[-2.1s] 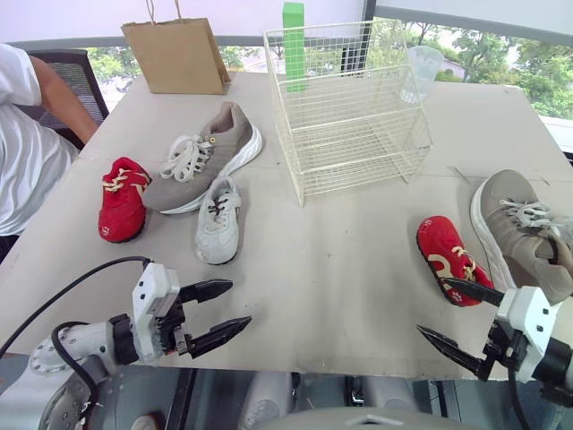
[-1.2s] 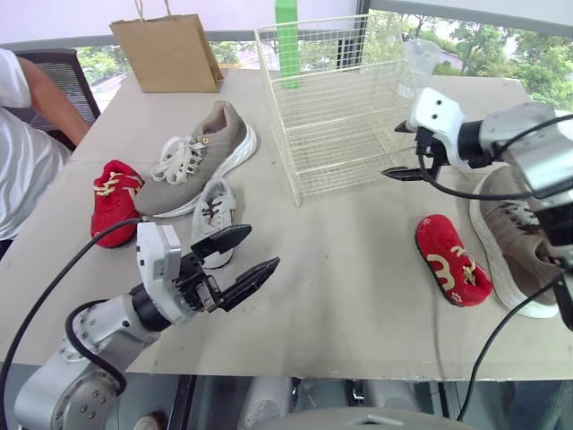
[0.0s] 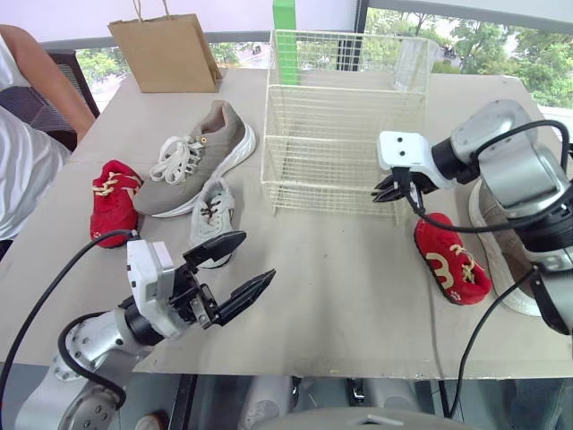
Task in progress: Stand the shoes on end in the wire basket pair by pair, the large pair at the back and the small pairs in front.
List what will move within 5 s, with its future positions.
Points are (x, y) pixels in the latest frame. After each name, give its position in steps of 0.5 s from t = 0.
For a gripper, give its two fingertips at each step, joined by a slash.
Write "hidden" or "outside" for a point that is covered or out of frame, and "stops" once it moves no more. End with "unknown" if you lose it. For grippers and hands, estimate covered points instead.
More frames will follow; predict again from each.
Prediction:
cream wire basket: (344, 125) (343, 131) (343, 136) (342, 140) (342, 140) (342, 140) (342, 140) (342, 140) (342, 140) (339, 137) (337, 134)
large grey sneaker: (524, 243) (524, 243) (524, 243) (524, 243) (524, 243) (524, 243) (531, 247) (526, 254) (569, 175) (483, 154) (396, 133)
left gripper: (246, 235)/(276, 271) (278, 226)/(303, 263) (310, 217)/(331, 256) (336, 211)/(353, 251) (340, 215)/(356, 255) (344, 218)/(359, 259) (342, 219)/(357, 260) (337, 221)/(352, 261) (339, 197)/(353, 234) (324, 156)/(336, 197) (309, 116)/(319, 160)
right gripper: (374, 187)/(372, 200) (430, 197)/(435, 210) (486, 207)/(498, 221) (532, 216)/(546, 233) (545, 222)/(538, 251) (557, 227)/(530, 269) (557, 249)/(526, 290) (546, 276)/(528, 294) outside outside outside

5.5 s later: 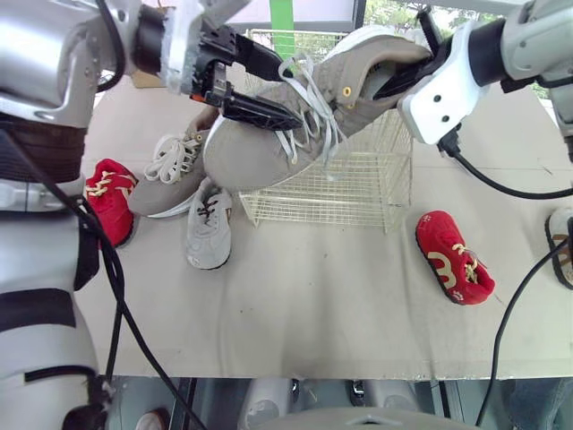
large grey sneaker: (309, 112) (306, 92) (303, 71) (318, 63) (337, 53) (362, 27) (396, 7) (393, 34) (390, 60) (391, 77) (396, 78)
left gripper: (294, 75)/(302, 124) (286, 62)/(293, 91) (277, 49)/(284, 59) (288, 39)/(298, 49) (295, 32)/(313, 43) (279, 59)/(312, 63) (281, 146)/(312, 171) (247, 143)/(280, 164) (214, 139)/(247, 157) (183, 140)/(205, 150) (173, 150)/(178, 153)
right gripper: (381, 76)/(373, 97) (399, 51)/(388, 67) (417, 26)/(402, 36) (389, 23)/(378, 32) (364, 20)/(358, 27) (387, 0)/(381, 2) outside outside outside (421, 99)/(389, 148) (396, 154)/(372, 215)

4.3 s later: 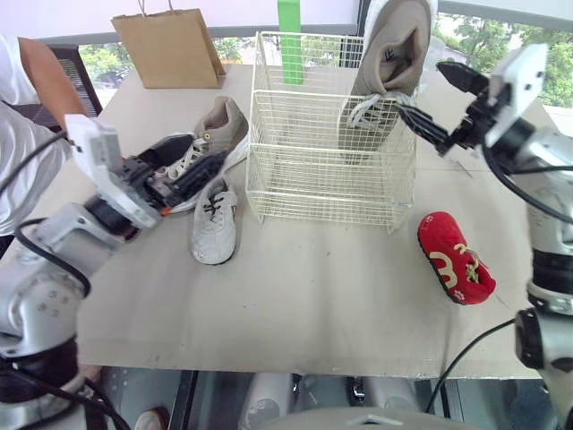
cream wire basket: (334, 131) (334, 131) (334, 131) (334, 131) (334, 131) (337, 132) (341, 134) stops
large grey sneaker: (389, 76) (396, 78) (396, 78) (396, 78) (396, 78) (398, 78) (400, 77) stops
large grey sneaker: (202, 162) (202, 162) (202, 162) (205, 170) (204, 181) (201, 168) (199, 150) (197, 132) (241, 98) (286, 65) (327, 39)
small white sneaker: (216, 221) (216, 221) (216, 221) (220, 235) (222, 240) (225, 241) (228, 242) (231, 243) hidden hidden hidden
left gripper: (193, 137)/(227, 152) (167, 143)/(172, 146) (182, 160)/(186, 164) (183, 168)/(185, 173) (181, 183)/(184, 188) (181, 172)/(184, 177) (181, 153)/(184, 159) (182, 134)/(184, 142) (224, 98)/(228, 104) (266, 61)/(272, 66) (304, 30)/(312, 35)
right gripper: (436, 65)/(396, 106) (398, 150)/(378, 211) (392, 159)/(364, 220) (390, 161)/(361, 218) (386, 161)/(359, 219) (384, 165)/(360, 225) (384, 169)/(363, 232) (383, 174)/(366, 239) (415, 141)/(385, 203) (447, 109)/(404, 167) (476, 82)/(422, 136)

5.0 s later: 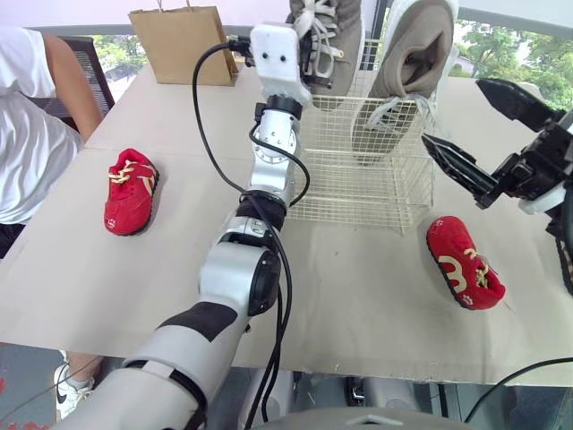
large grey sneaker: (327, 39) (321, 49) (324, 61) (324, 68) (324, 73) stops
small white sneaker: (569, 255) (569, 255) (569, 255) (569, 255) (569, 255) (569, 255) (569, 255) (569, 255) (569, 251) (520, 189) (393, 159)
left gripper: (304, 30)/(312, 35) (287, 43)/(309, 63) (256, 70)/(299, 85) (238, 104)/(275, 116) (232, 166)/(261, 176) (316, 234)/(329, 274) (354, 231)/(364, 279) (364, 231)/(379, 283) (358, 220)/(374, 267) (340, 154)/(353, 175) (328, 125)/(339, 134)
right gripper: (476, 82)/(422, 136) (476, 87)/(424, 139) (465, 95)/(417, 149) (433, 130)/(400, 184) (406, 175)/(389, 231) (531, 219)/(486, 241) outside outside outside (524, 172)/(509, 190) (445, 161)/(438, 181)

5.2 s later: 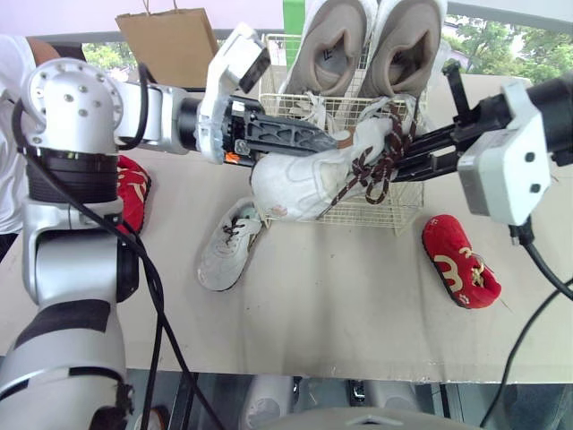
small white sneaker: (231, 243) (231, 243) (231, 243) (231, 243) (231, 243) (231, 243) (231, 243) (229, 243) (227, 243) (242, 178) (278, 40)
small white sneaker: (329, 167) (326, 170) (320, 102) (354, 97) (398, 59) (394, 91) (382, 138) (377, 147) stops
left gripper: (328, 133)/(338, 144) (321, 164)/(330, 174) (311, 109)/(321, 114) (333, 107)/(348, 114) (298, 166)/(315, 179) (280, 182)/(300, 203) (263, 184)/(283, 206) (247, 197)/(262, 213) (231, 218)/(239, 227) (230, 160)/(237, 164) (245, 13)/(261, 11)
right gripper: (392, 154)/(390, 175) (369, 142)/(374, 178) (407, 101)/(397, 148) (360, 105)/(354, 111) (415, 53)/(409, 63) (409, 81)/(403, 92) (415, 128)/(395, 150) (415, 159)/(391, 197) (402, 196)/(387, 249) (416, 191)/(399, 247) (461, 137)/(429, 184)

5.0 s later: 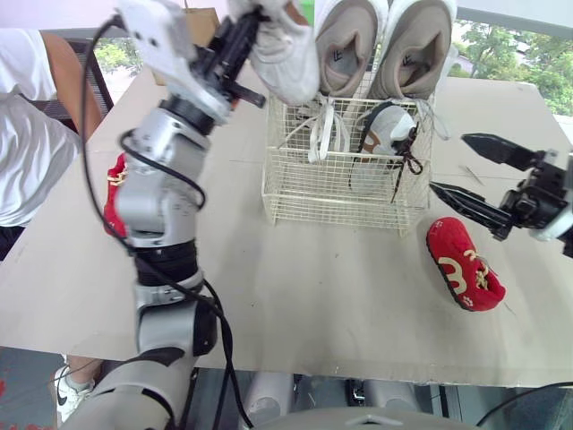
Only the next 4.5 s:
small white sneaker: (278, 40) (322, 91) (312, 134) (308, 137) stops
small red sneaker: (457, 262) (457, 262) (457, 262) (457, 262) (457, 262) (457, 262) (460, 262) (463, 263) (463, 259) (433, 308)
left gripper: (245, 13)/(261, 11) (302, 87)/(311, 99) (278, 125)/(306, 147) (213, 155)/(240, 167) (263, 194)/(280, 217) (313, 233)/(321, 268) (332, 247)/(338, 286) (331, 243)/(341, 282) (336, 206)/(346, 228) (345, 208)/(352, 231)
right gripper: (461, 137)/(429, 184) (483, 135)/(442, 185) (462, 143)/(425, 195) (417, 167)/(395, 224) (463, 207)/(432, 248) (510, 248)/(469, 272) (515, 265)/(484, 279) (492, 265)/(484, 274) (483, 248)/(484, 260) (449, 256)/(452, 278)

